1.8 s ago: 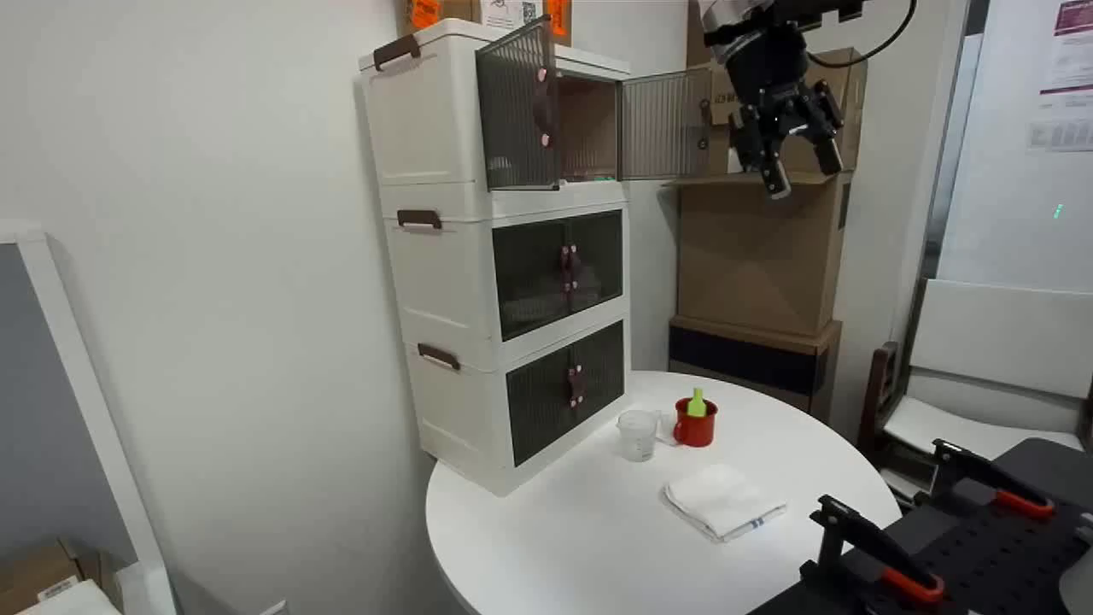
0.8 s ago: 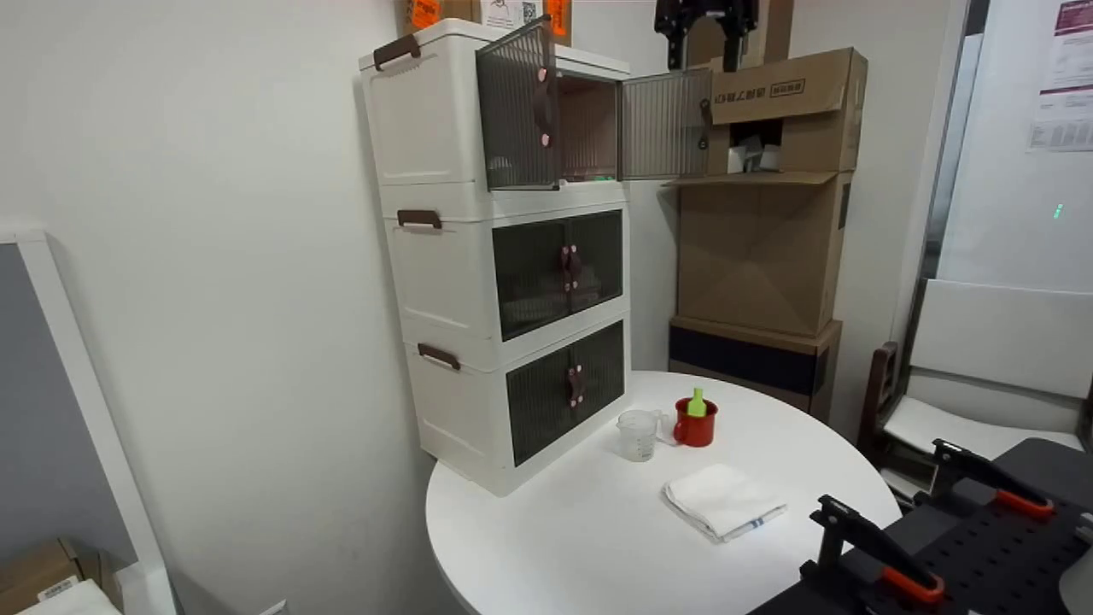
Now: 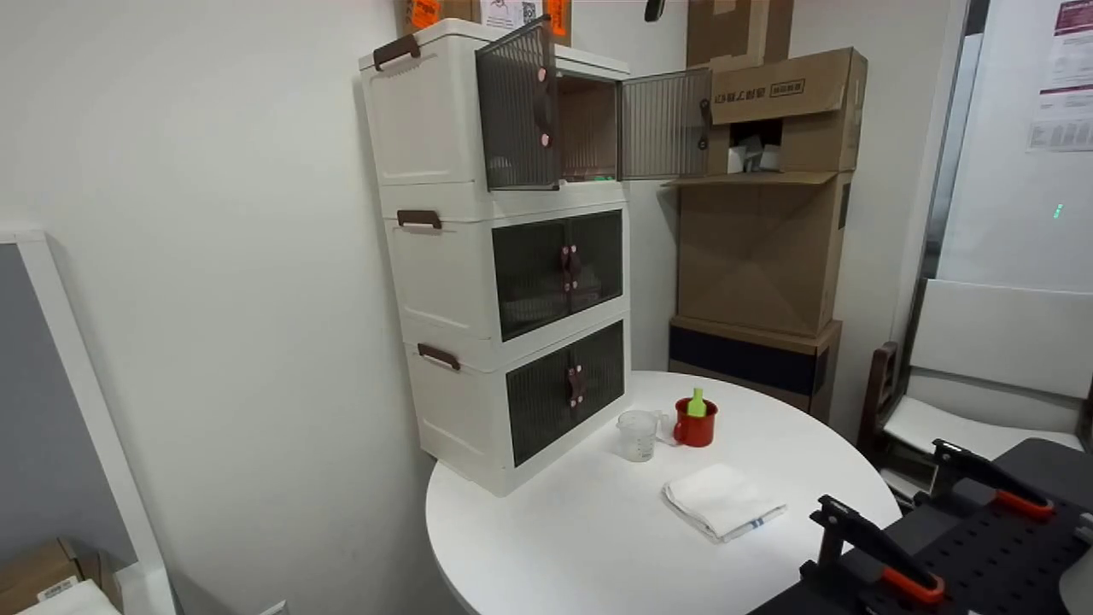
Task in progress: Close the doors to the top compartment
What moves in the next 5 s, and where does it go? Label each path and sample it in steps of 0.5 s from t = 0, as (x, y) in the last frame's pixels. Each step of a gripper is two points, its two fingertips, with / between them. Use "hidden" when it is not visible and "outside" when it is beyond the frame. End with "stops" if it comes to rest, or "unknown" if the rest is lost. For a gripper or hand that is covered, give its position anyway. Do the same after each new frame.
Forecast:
ribbed translucent cabinet door: (517, 109) (517, 109) (526, 111) (535, 112) (540, 114) (541, 116) (541, 118) (535, 120) (528, 122) stops
gripper: (650, 23)/(601, 1) (595, 30)/(545, 6) (589, 55)/(538, 46) (599, 65)/(546, 72) (623, 42)/(568, 56) (606, 50)/(552, 55) (604, 88)/(560, 97) (599, 109)/(557, 118) (598, 102)/(554, 109) (589, 110)/(545, 117) (588, 112)/(544, 120)

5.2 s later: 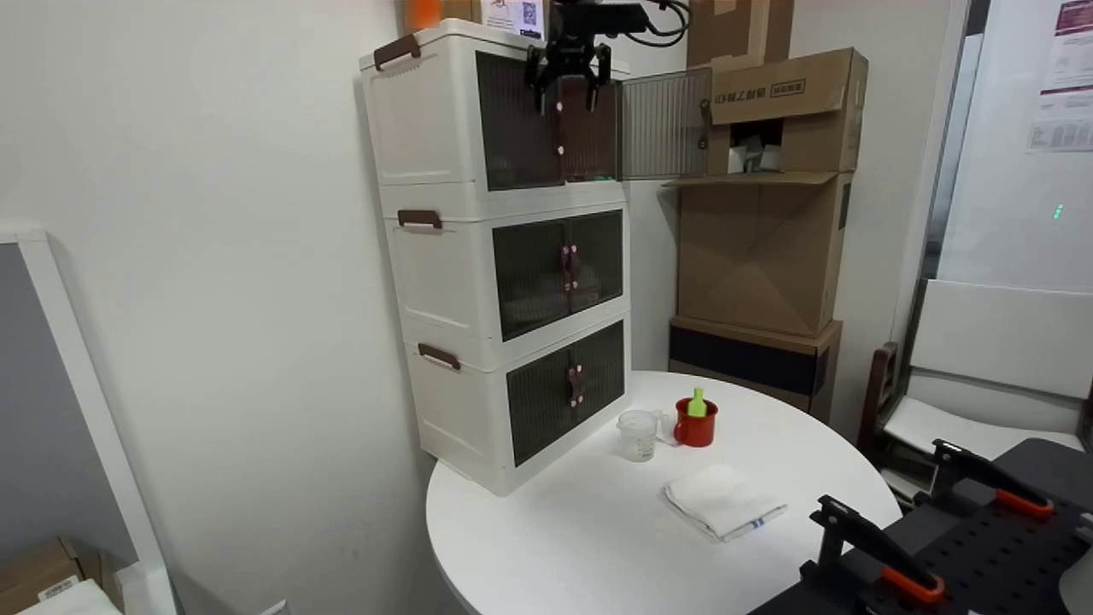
gripper: (589, 109)/(545, 113) (696, 72)/(652, 83) (839, 31)/(799, 52) (856, 58)/(817, 75) (790, 65)/(764, 80) (748, 55)/(727, 71) (711, 67)/(691, 81) (690, 79)/(672, 92) (671, 74)/(656, 86) (661, 57)/(647, 64) (718, 10)/(701, 22)

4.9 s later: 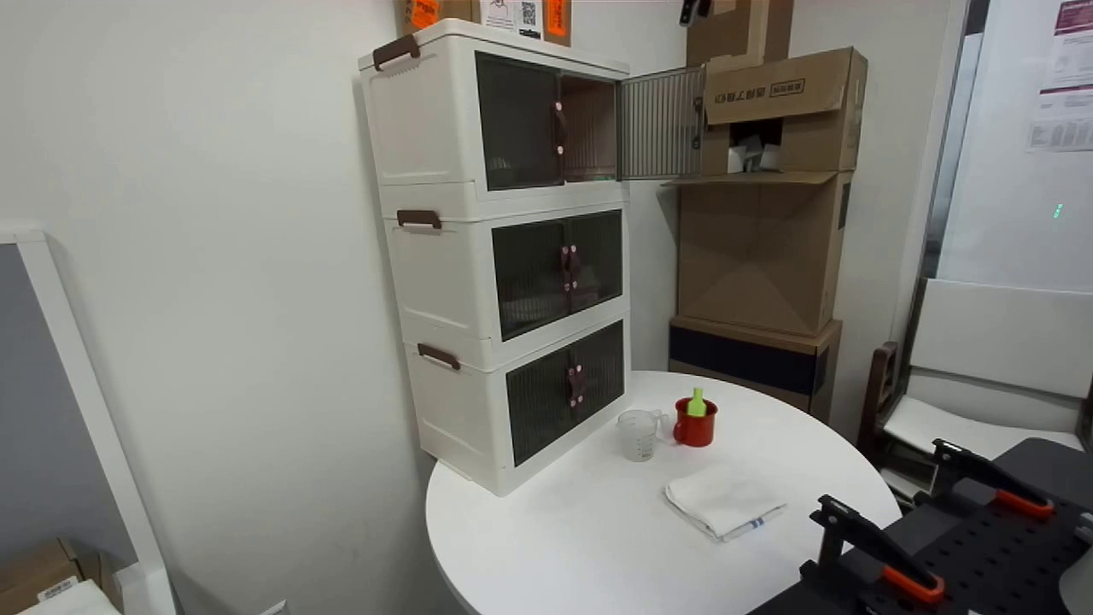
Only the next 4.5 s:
ribbed translucent cabinet door: (661, 125) (661, 125) (660, 125) (657, 125) (634, 123) (609, 125) (595, 127) stops
gripper: (706, 16)/(689, 27) (764, 17)/(746, 35) (747, 73)/(729, 93) (735, 89)/(718, 110) (683, 91)/(668, 108) (636, 98)/(608, 108) (624, 111)/(588, 114) (614, 118)/(579, 120) (616, 121)/(581, 121) (664, 147)/(626, 146)

